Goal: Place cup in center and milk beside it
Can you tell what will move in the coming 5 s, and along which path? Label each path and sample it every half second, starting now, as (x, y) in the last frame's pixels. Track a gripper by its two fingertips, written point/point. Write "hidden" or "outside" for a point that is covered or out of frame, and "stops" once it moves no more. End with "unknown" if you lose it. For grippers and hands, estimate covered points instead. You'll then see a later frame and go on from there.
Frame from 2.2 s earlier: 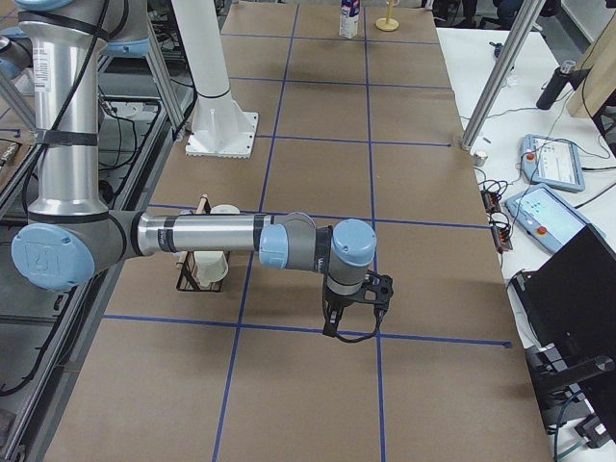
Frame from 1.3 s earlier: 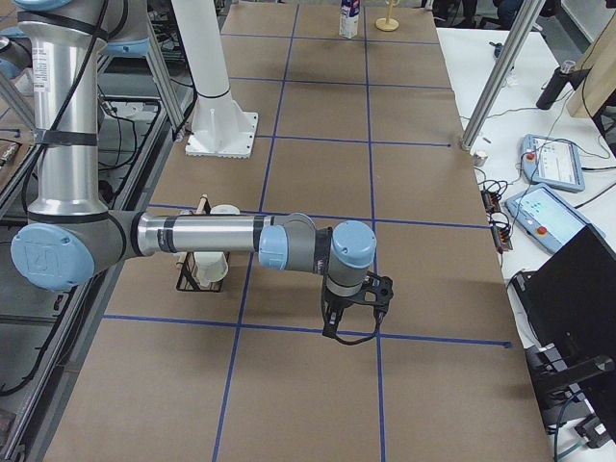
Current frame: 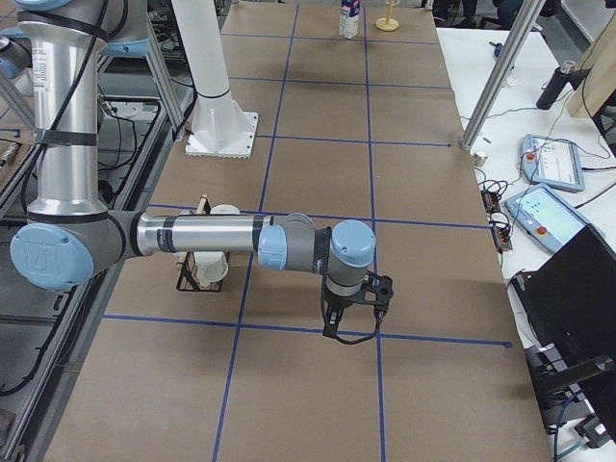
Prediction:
white mug: hidden hidden hidden hidden hidden (286, 242) (286, 242) (286, 242) (290, 236) (295, 228) (316, 205)
robot's right gripper: (338, 298)/(330, 331) (349, 290)/(342, 323) (356, 282)/(350, 315) (366, 241)/(368, 272) (347, 224)/(358, 251) (320, 219)/(334, 243) (295, 219)/(310, 241) (289, 225)/(303, 246) (293, 237)/(298, 245) (298, 239)/(298, 240) (332, 203)/(332, 204)

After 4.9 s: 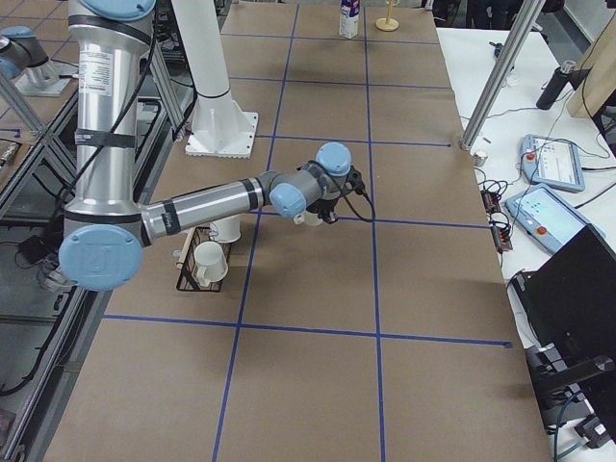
white mug: (311, 212) (333, 178) (355, 145) (369, 127) (369, 133) stops
robot's left gripper: outside outside outside outside outside outside outside outside outside outside outside/(347, 2)
robot's right gripper: (320, 215)/(321, 216) (357, 155)/(358, 156) (365, 128)/(365, 129) (372, 130)/(372, 130) (370, 133)/(370, 136) (374, 120)/(374, 135) (379, 116)/(378, 133) (378, 122)/(377, 141) stops

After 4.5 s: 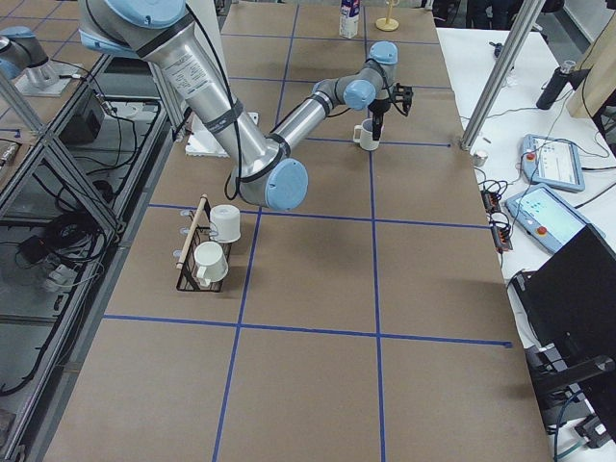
blue and white milk carton: (349, 17) (349, 17) (349, 17) (355, 14) (364, 10) (369, 16) (366, 47) (363, 80) (366, 90) (369, 100) (372, 108)
robot's left gripper: outside outside/(348, 2) outside/(346, 6) (355, 3)/(351, 7) outside outside (367, 26)/(367, 30) (366, 64)/(368, 69) (371, 82)/(373, 87) (375, 89)/(377, 95) (373, 93)/(375, 99)
robot's right gripper: (377, 122)/(376, 140) (375, 122)/(374, 141) (378, 124)/(379, 144) (390, 147)/(393, 170) (392, 193)/(395, 220) (371, 256)/(376, 287) (364, 277)/(369, 309) (358, 277)/(360, 309) stops

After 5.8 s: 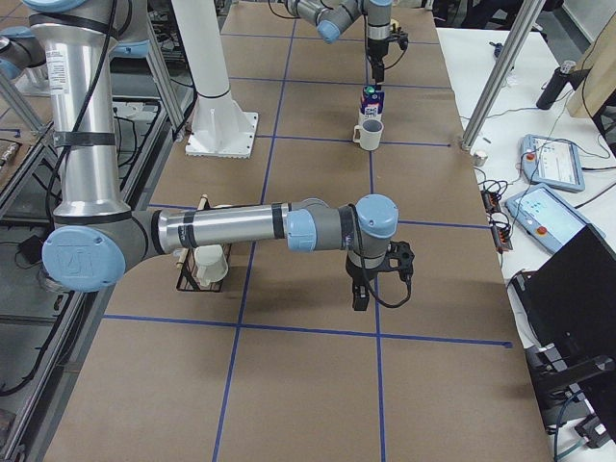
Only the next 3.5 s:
robot's left gripper: (375, 81)/(378, 92) (375, 59)/(376, 70) (369, 22)/(366, 32) (362, 2)/(360, 12) outside/(354, 0) outside/(351, 2) stops
robot's right gripper: (355, 273)/(357, 305) (355, 271)/(357, 303) (352, 278)/(353, 310) (348, 285)/(348, 317) stops

